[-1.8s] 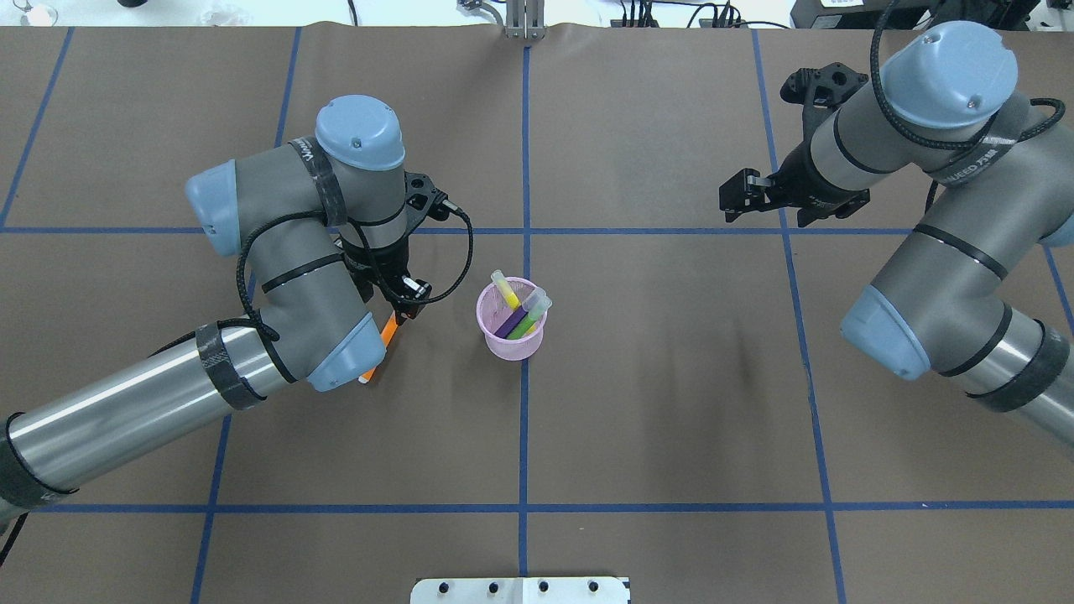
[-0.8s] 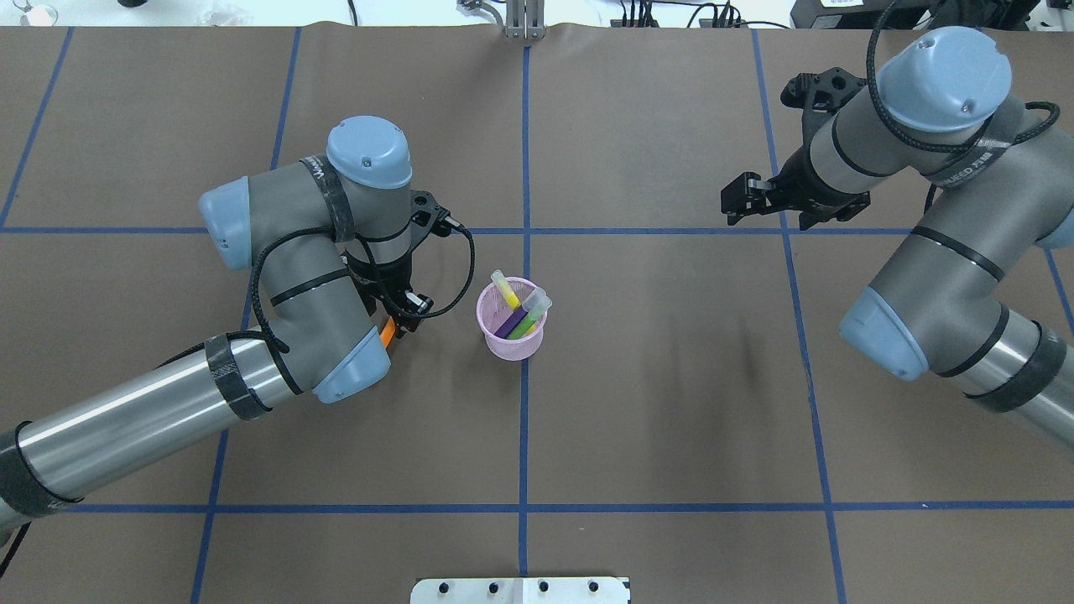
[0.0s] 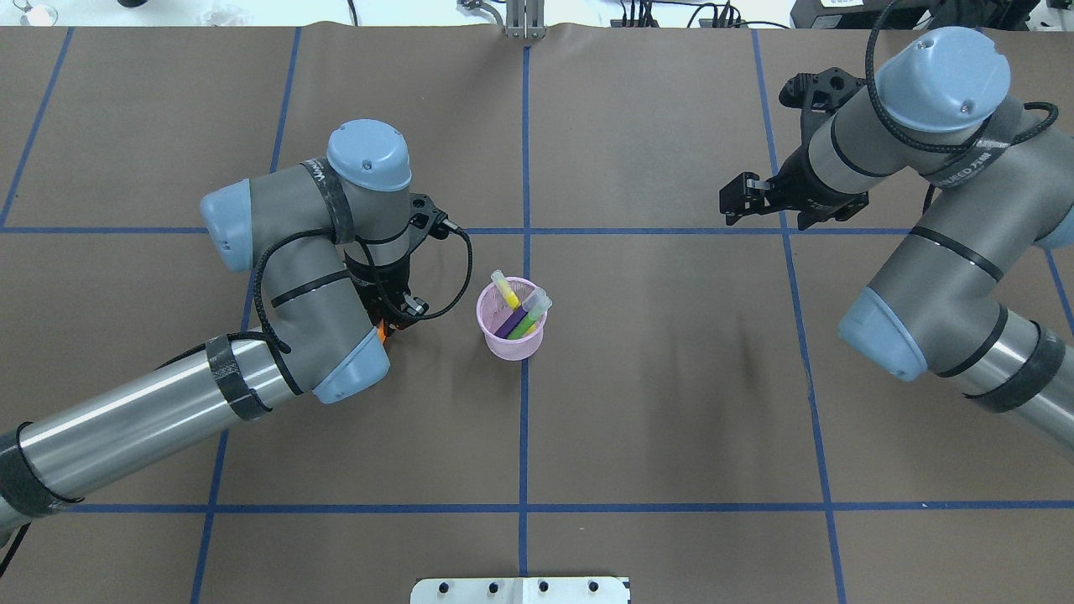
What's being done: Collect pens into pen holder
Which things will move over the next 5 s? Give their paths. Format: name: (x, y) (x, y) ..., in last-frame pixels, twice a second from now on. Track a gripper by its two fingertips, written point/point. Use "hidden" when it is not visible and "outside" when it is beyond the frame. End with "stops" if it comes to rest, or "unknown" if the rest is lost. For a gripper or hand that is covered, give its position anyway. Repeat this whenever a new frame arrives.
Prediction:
orange highlighter pen: (381, 339) (389, 319) (422, 278) (447, 223) (500, 206) (493, 228) (512, 266) (511, 277) (510, 290) (509, 306) (508, 310)
robot's left gripper: (378, 321)/(392, 329) (392, 304)/(401, 309) (423, 257)/(434, 262) (449, 206)/(460, 210) (497, 190)/(509, 194) (486, 212)/(497, 215) (506, 252)/(516, 256) (506, 270)/(516, 274) (503, 273)/(513, 276) (495, 277)/(515, 284) (468, 274)/(519, 287)

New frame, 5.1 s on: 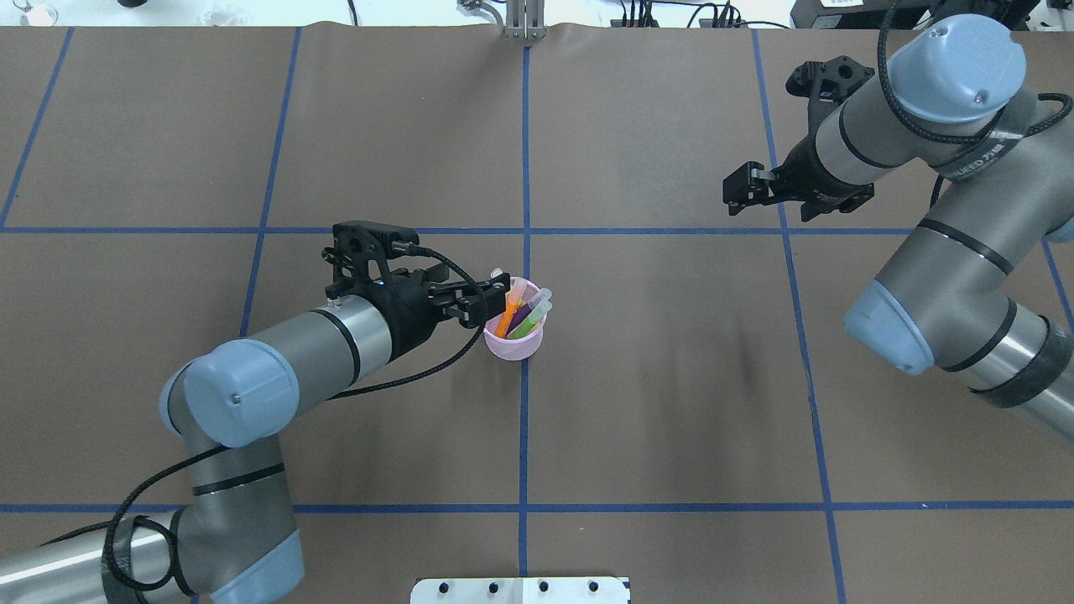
robot's left gripper: (449, 266)/(505, 278) (303, 222)/(354, 229) (84, 187)/(139, 201) outside/(30, 197) outside/(30, 184) outside outside outside outside outside outside
robot's right gripper: (735, 209)/(801, 214) (794, 188)/(862, 192) (943, 168)/(1011, 168) (1061, 168)/outside outside outside outside outside outside outside outside

